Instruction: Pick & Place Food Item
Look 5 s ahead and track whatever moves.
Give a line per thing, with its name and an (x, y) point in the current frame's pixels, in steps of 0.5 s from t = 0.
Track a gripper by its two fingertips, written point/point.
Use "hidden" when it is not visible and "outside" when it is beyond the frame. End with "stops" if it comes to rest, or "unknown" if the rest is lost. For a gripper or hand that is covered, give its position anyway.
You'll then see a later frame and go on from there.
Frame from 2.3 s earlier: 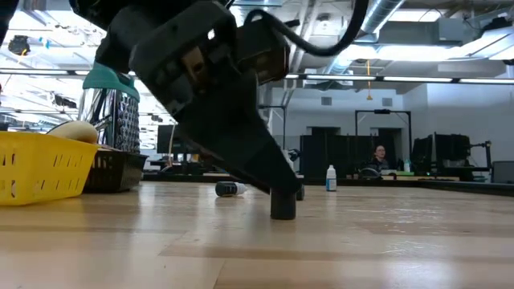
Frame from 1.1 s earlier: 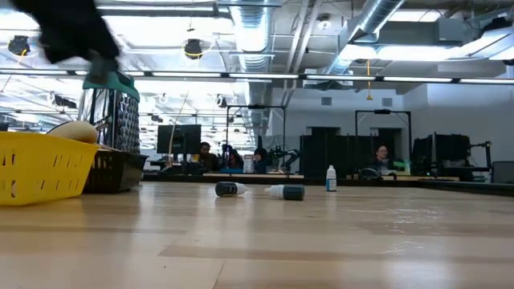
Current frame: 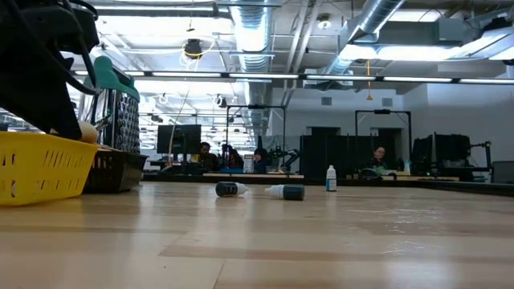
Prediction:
black bottle with white cap: (231, 189) (231, 189) (231, 189) (231, 189) (231, 189) (231, 189) (227, 189) (212, 188) (215, 188) stops
robot's left gripper: (71, 142)/(76, 140) (68, 144)/(78, 139) (163, 100)/(168, 87) (239, 108)/(246, 98) (240, 161)/(252, 158) (238, 183)/(250, 182) (230, 192)/(243, 191) (228, 196)/(239, 195) (233, 139)/(232, 136) (237, 150)/(215, 159) (227, 184)/(200, 193)

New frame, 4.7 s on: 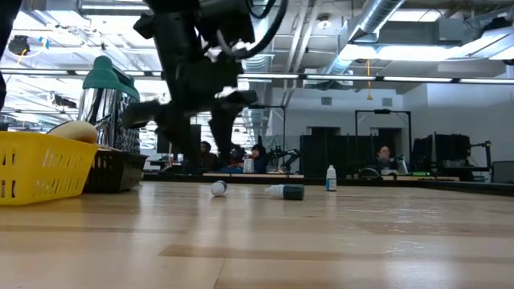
black bottle with white cap: (218, 189) (218, 189) (212, 189) (208, 189) (210, 176) (210, 103) (83, 89) hidden hidden hidden hidden
robot's left gripper: (228, 164)/(204, 173) (229, 187)/(203, 195) (222, 190)/(203, 196) (209, 194)/(197, 196) (219, 190)/(212, 190) (216, 110)/(212, 104) (97, 92)/(89, 84) (23, 141)/(16, 134) (35, 155)/(27, 146) (75, 114)/(67, 85) outside

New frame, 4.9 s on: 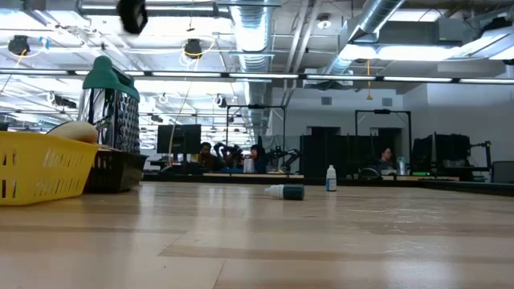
dark teal bottle with white cap: (286, 192) (286, 192) (286, 192) (286, 192) (286, 192) (286, 192) (285, 191) (241, 148) hidden hidden hidden
robot's right gripper: outside (257, 13)/(266, 32) (254, 140)/(262, 146) (282, 150)/(291, 154) (288, 174)/(297, 176) (292, 193)/(301, 192) (293, 198)/(298, 197) (246, 145)/(250, 152) outside outside outside

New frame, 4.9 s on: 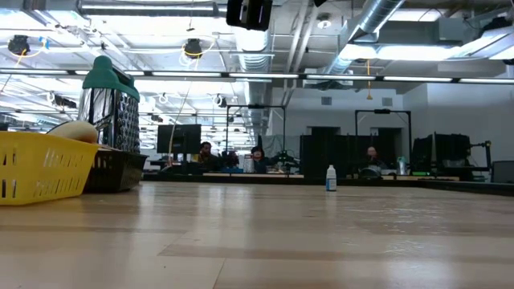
dark teal bottle with white cap: hidden hidden hidden hidden hidden hidden hidden hidden (29, 32) (18, 88) hidden
robot's left gripper: outside outside outside outside outside outside outside outside outside (3, 82)/outside (19, 142)/(19, 129)
robot's right gripper: outside outside outside outside outside outside outside outside outside outside/(251, 41) (259, 13)/(268, 65)

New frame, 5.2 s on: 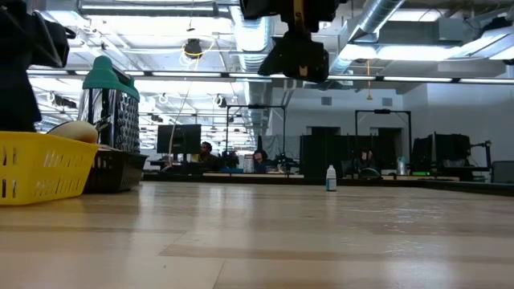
white bottle with blue label: (331, 179) (331, 179) (331, 179) (332, 179) (332, 179) (332, 179) (332, 179) (332, 179) (332, 179) (332, 179) (326, 160)
robot's left gripper: (33, 140)/(34, 121) outside outside stops
robot's right gripper: (256, 22)/(266, 71) (303, 91)/(321, 102) (329, 153)/(346, 151) (315, 166)/(332, 165) (315, 166)/(329, 166) (317, 172)/(330, 171) (321, 172)/(332, 172) (323, 172)/(333, 172) (324, 172)/(332, 172) stops

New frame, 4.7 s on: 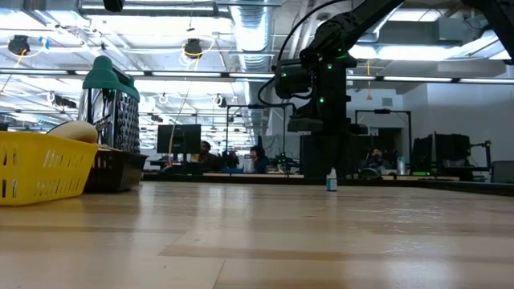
white bottle with blue label: (332, 179) (323, 147) (314, 115) hidden hidden hidden hidden hidden hidden hidden hidden
robot's right gripper: (326, 172)/(330, 172) (326, 172)/(328, 172) (317, 143)/(319, 144) (304, 13)/(305, 17) outside outside outside outside outside outside outside

